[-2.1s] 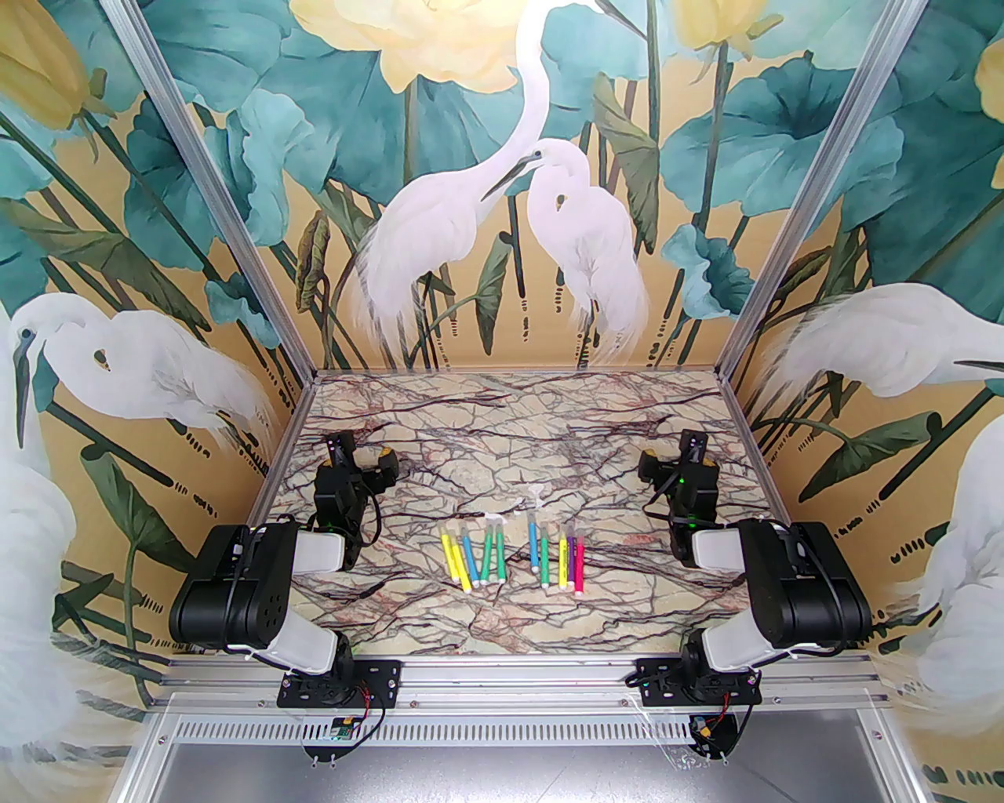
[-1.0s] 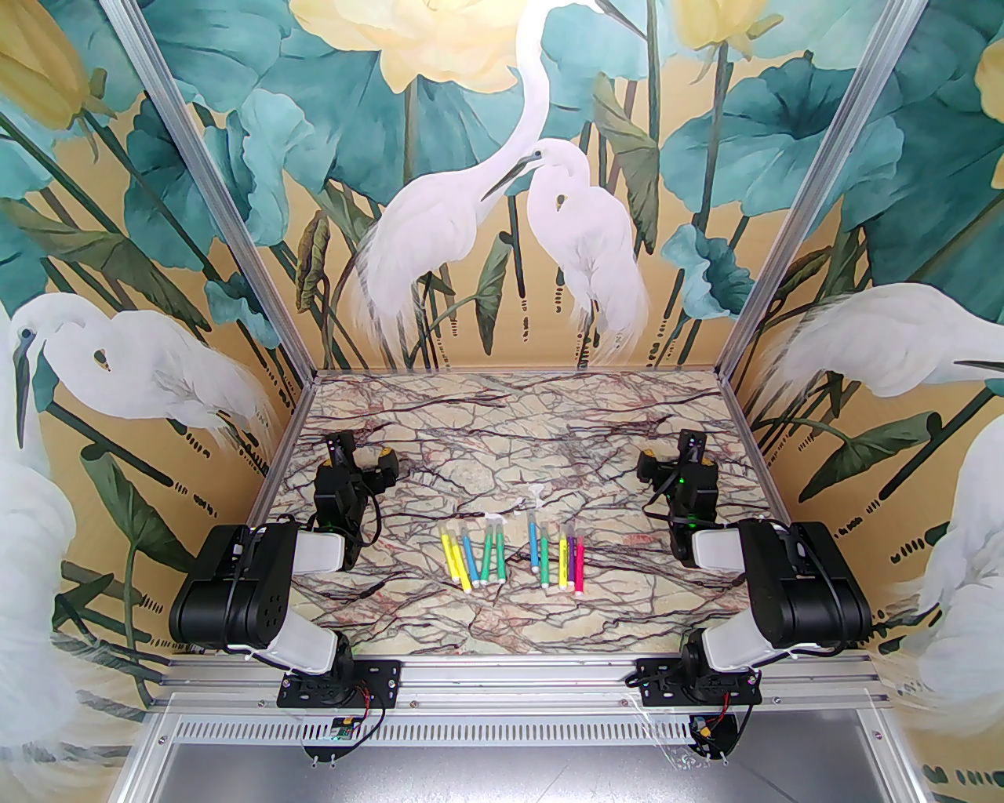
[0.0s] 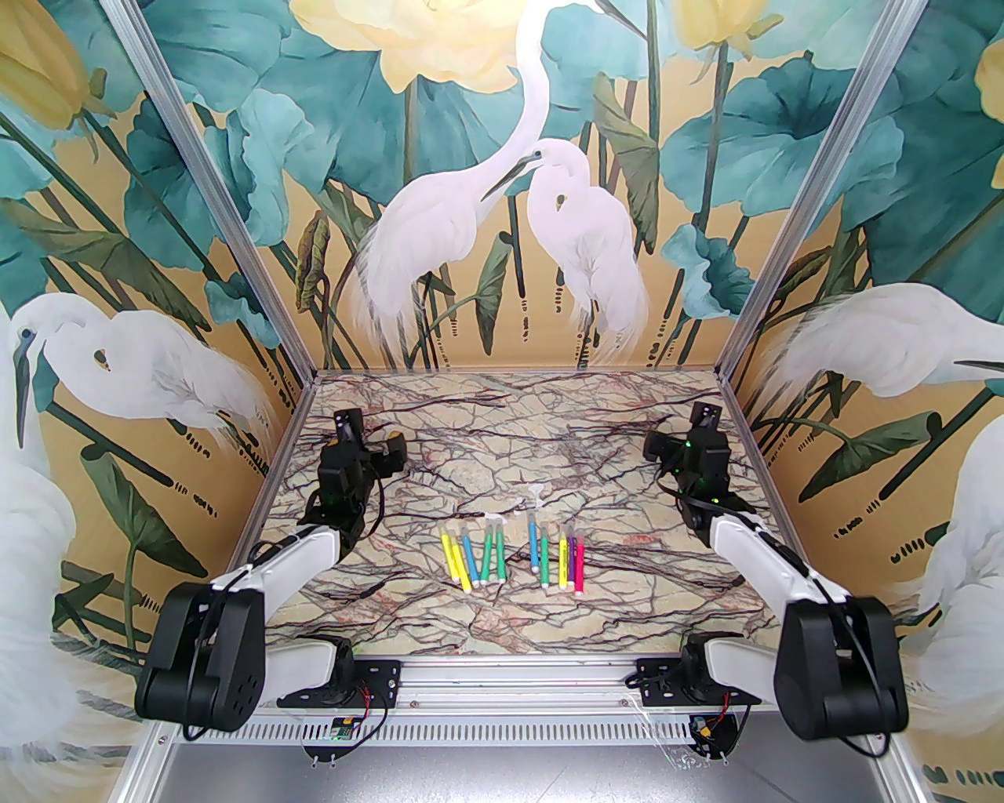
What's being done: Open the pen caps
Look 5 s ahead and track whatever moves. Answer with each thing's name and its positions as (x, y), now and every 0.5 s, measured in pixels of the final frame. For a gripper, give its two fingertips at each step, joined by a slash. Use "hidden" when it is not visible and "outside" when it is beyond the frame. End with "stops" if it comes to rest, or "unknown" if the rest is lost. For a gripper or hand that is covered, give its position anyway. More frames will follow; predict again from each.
pink highlighter pen: (579, 563) (579, 563) (579, 563) (579, 563) (580, 564) (580, 564) (580, 565) (580, 565) (578, 563) (571, 547) (564, 532)
left gripper: (333, 441)/(395, 434) (376, 451)/(430, 451) (406, 462)/(452, 470) (411, 463)/(455, 474) (411, 464)/(455, 475) (411, 465)/(455, 476) (411, 466)/(455, 477) (411, 466)/(455, 477) (412, 466)/(456, 477) (422, 468)/(465, 479) (432, 469)/(475, 480)
right gripper: (653, 433)/(714, 439) (623, 469)/(674, 464) (594, 519)/(635, 507) (578, 546)/(615, 535) (575, 555)/(608, 546) (573, 564)/(601, 556) (569, 570)/(593, 565) (569, 571)/(587, 567) (573, 568)/(583, 566) (567, 556)/(576, 553) (561, 544)/(569, 541)

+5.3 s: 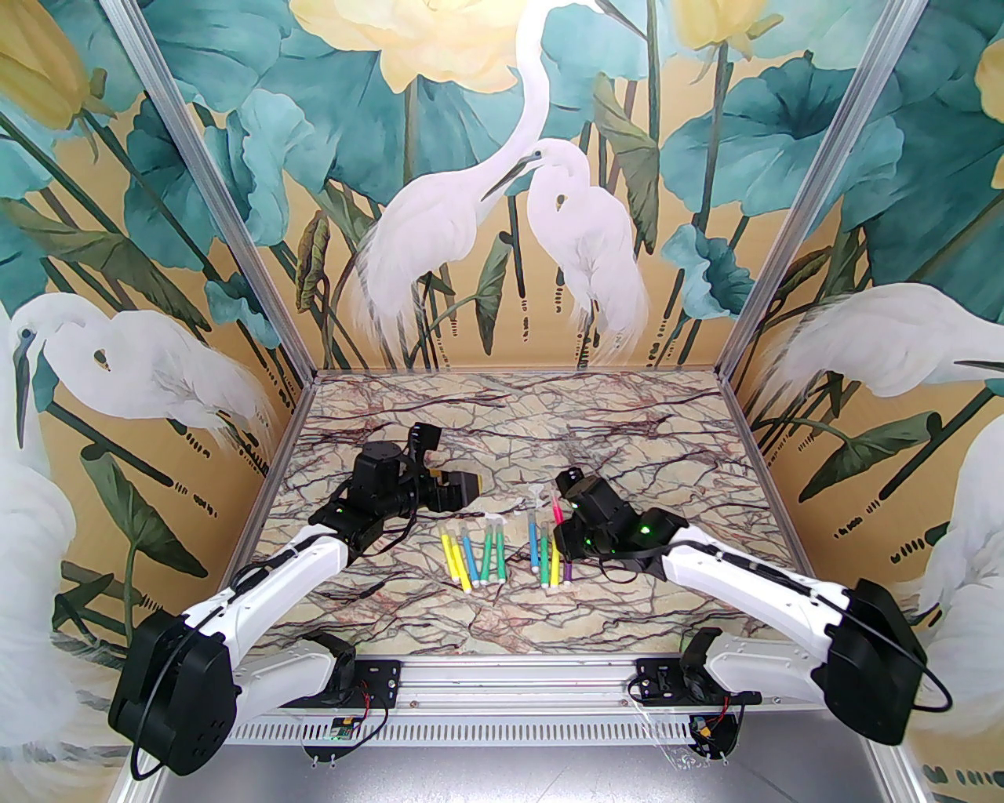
pink highlighter pen: (560, 522) (550, 523) (539, 523) stops
clear pen cap: (554, 492) (543, 493) (531, 494) (521, 494) (521, 494) (521, 493) (521, 489) (522, 486) (522, 485) (519, 484) (505, 471)
left gripper: (438, 470)/(480, 481) (464, 478)/(496, 485) (493, 486)/(513, 488) (518, 492)/(527, 491) (522, 492)/(526, 491) (522, 491)/(527, 490) (522, 488)/(527, 487) (522, 487)/(527, 485) (522, 487)/(527, 483) (519, 485)/(524, 482) (505, 471)/(508, 468)
right gripper: (557, 536)/(565, 533) (547, 535)/(555, 532) (537, 534)/(545, 530) (529, 533)/(537, 529) (527, 533)/(537, 529) (523, 532)/(537, 527) (520, 530)/(535, 526) (520, 529)/(536, 525) (521, 529)/(537, 524) (522, 532)/(537, 526) (527, 538)/(541, 532)

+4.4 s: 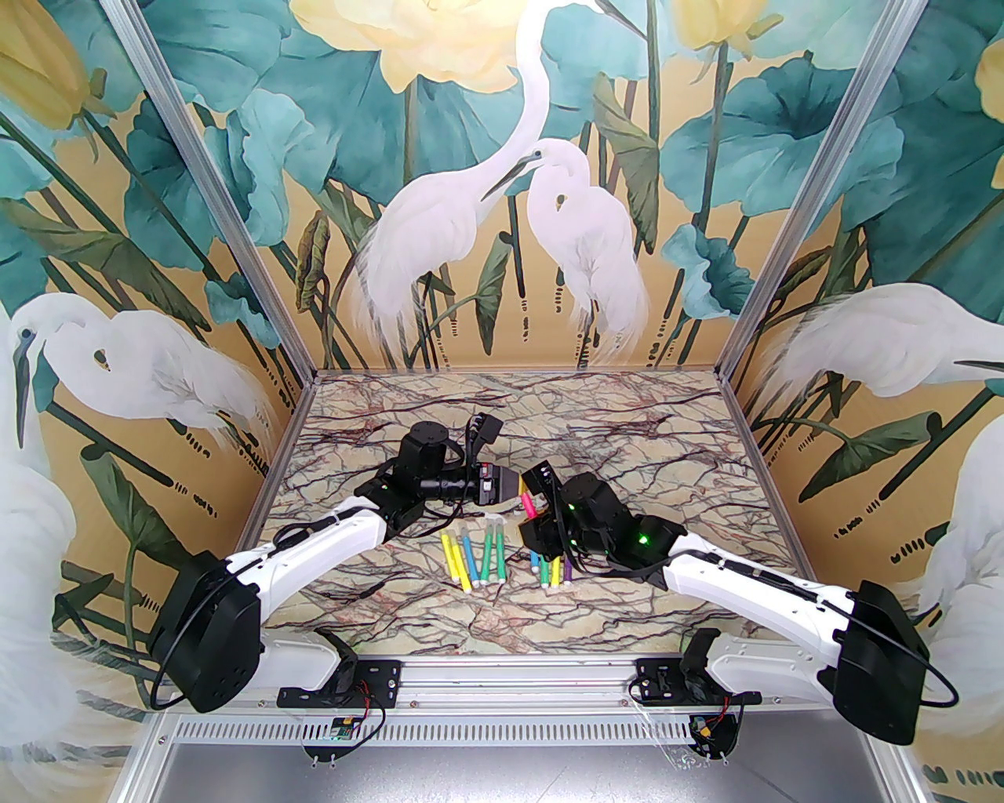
pink highlighter pen: (535, 518) (536, 521) (539, 522) (555, 510) (588, 493) hidden hidden hidden hidden hidden (632, 499)
clear pen cap: (522, 486) (508, 473) (496, 463) hidden hidden hidden hidden hidden hidden hidden hidden
left gripper: (522, 488)/(527, 485) (508, 474)/(511, 471) (492, 465)/(495, 462) (471, 472)/(474, 471) (432, 471)/(435, 471) (403, 471)/(406, 471) (398, 479)/(401, 479) (399, 483)/(402, 483) (402, 484)/(405, 484) stops
right gripper: (521, 530)/(537, 525) (526, 537)/(540, 531) (532, 540)/(545, 533) (547, 528)/(560, 522) (578, 508)/(591, 504) (609, 490)/(622, 488) (617, 494)/(630, 493) (620, 497)/(633, 497) stops

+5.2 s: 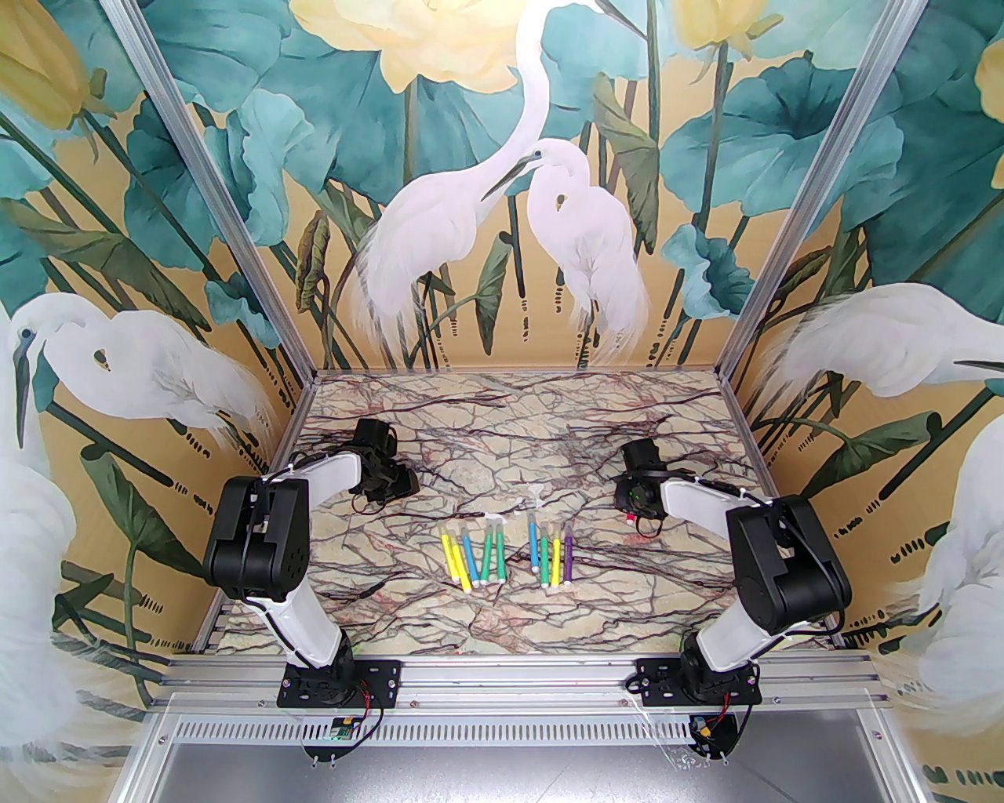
purple highlighter pen: (568, 557) (568, 557) (568, 557) (568, 557) (568, 557) (568, 557) (568, 557) (568, 557) (567, 554) (560, 540) (547, 528)
clear pen cap: (569, 529) (569, 529) (569, 529) (569, 529) hidden hidden hidden hidden hidden hidden (537, 496)
left gripper: (392, 481)/(414, 483) (389, 475)/(417, 478) (397, 467)/(430, 470) (422, 469)/(452, 474) (425, 467)/(455, 472) (425, 467)/(455, 472) (425, 467)/(455, 472) (430, 470)/(456, 473) (432, 470)/(457, 474) (438, 471)/(462, 475) (461, 481)/(480, 483)
right gripper: (618, 497)/(640, 497) (615, 485)/(640, 483) (590, 494)/(615, 488) (579, 518)/(602, 510) (565, 535)/(587, 529) (561, 545)/(582, 539) (557, 555)/(577, 550) (560, 557)/(574, 554) (560, 555)/(572, 552) (553, 543)/(565, 539) (542, 535)/(551, 531)

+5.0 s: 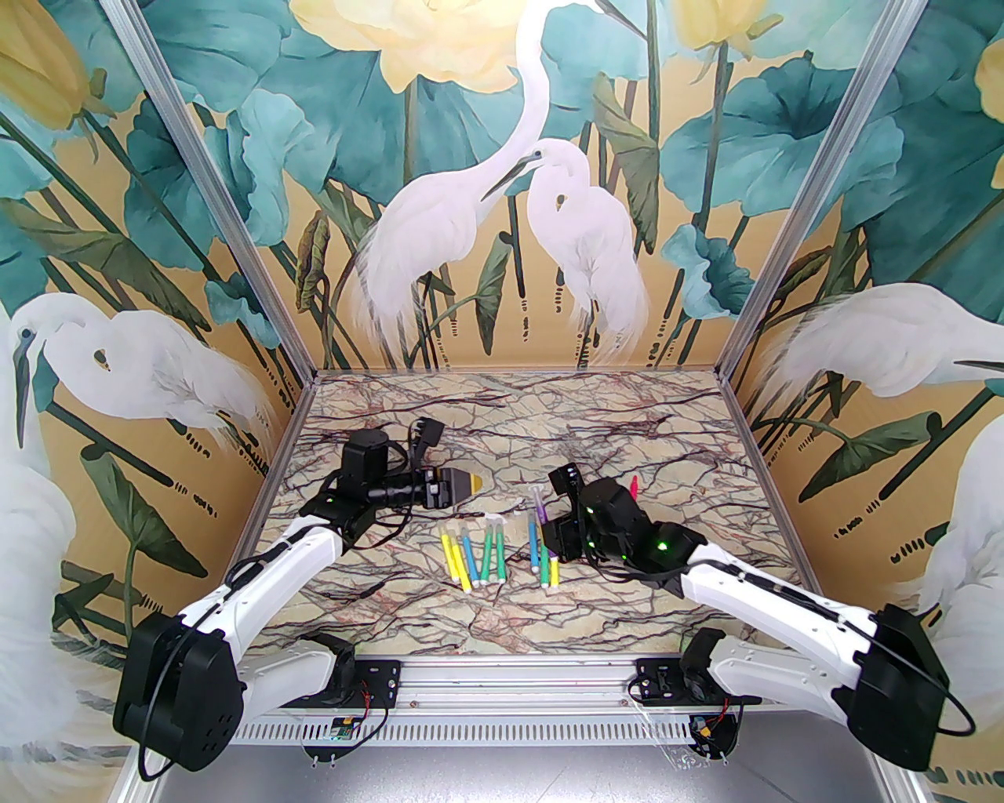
purple highlighter pen: (546, 527) (533, 526) (526, 530) (525, 530) (526, 527) (529, 521) (529, 519) (529, 518) (529, 518) (533, 528) (548, 526)
clear pen cap: (537, 496) (523, 493) (516, 498) (516, 499) (516, 495) (518, 489) (518, 488) (515, 486) (513, 485) (486, 460) hidden
left gripper: (463, 481)/(482, 483) (496, 493)/(509, 490) (515, 497)/(523, 494) (519, 497)/(524, 494) (519, 494)/(524, 490) (521, 488)/(525, 485) (521, 486)/(525, 483) (519, 485)/(523, 482) (516, 483)/(521, 480) (486, 459)/(491, 457) (463, 467)/(466, 465)
right gripper: (541, 535)/(551, 530) (529, 529)/(538, 525) (523, 530)/(532, 525) (522, 530)/(532, 525) (517, 530)/(530, 525) (515, 525)/(529, 521) (515, 525)/(529, 521) (515, 525)/(529, 521) (515, 525)/(529, 521) (525, 542)/(538, 534) (538, 537)/(551, 531)

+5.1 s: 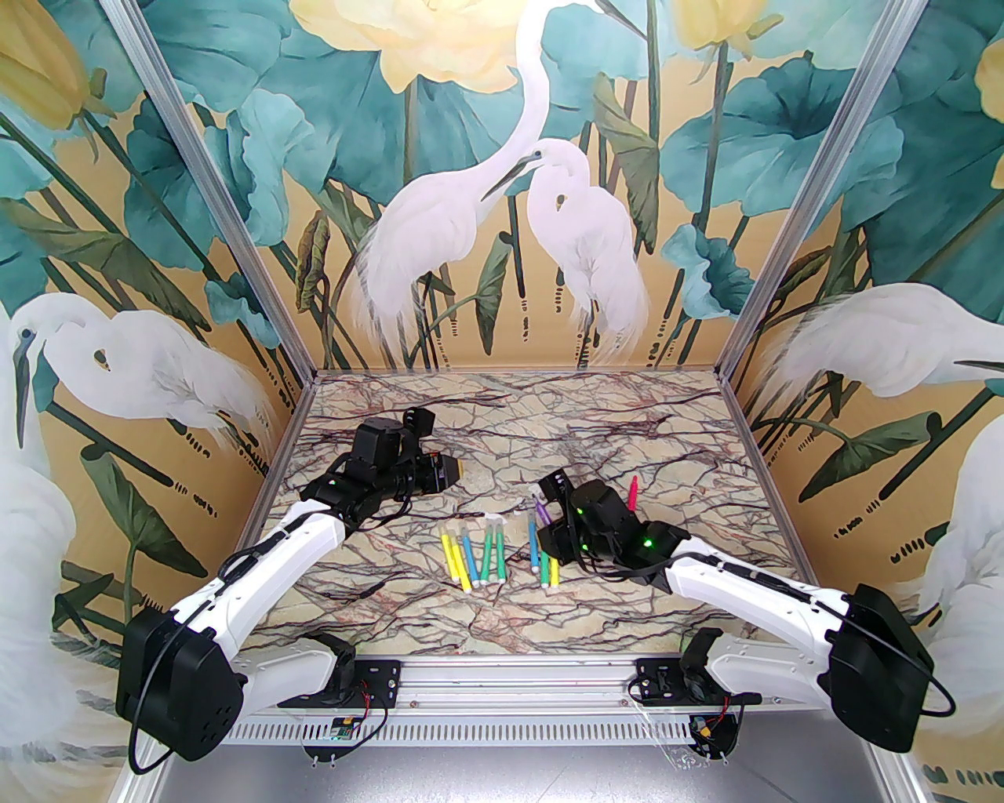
purple highlighter pen: (551, 525) (588, 502) (610, 488) hidden hidden (646, 511) stops
left gripper: (460, 469)/(463, 467) (423, 467)/(426, 466) (396, 469)/(399, 469) (385, 479)/(388, 479) (388, 488)/(391, 488) (390, 489)/(394, 490) (387, 489)/(396, 490) (383, 489)/(397, 491) (379, 484)/(399, 487) (381, 467)/(407, 471) (394, 460)/(422, 463)
right gripper: (540, 536)/(552, 530) (576, 514)/(588, 510) (609, 500)/(622, 497) (634, 500)/(646, 499) (640, 506)/(651, 506) (640, 508)/(651, 508) (638, 507)/(654, 508) (637, 506)/(656, 508) (635, 502)/(658, 503) (622, 495)/(647, 493) (601, 500)/(624, 494)

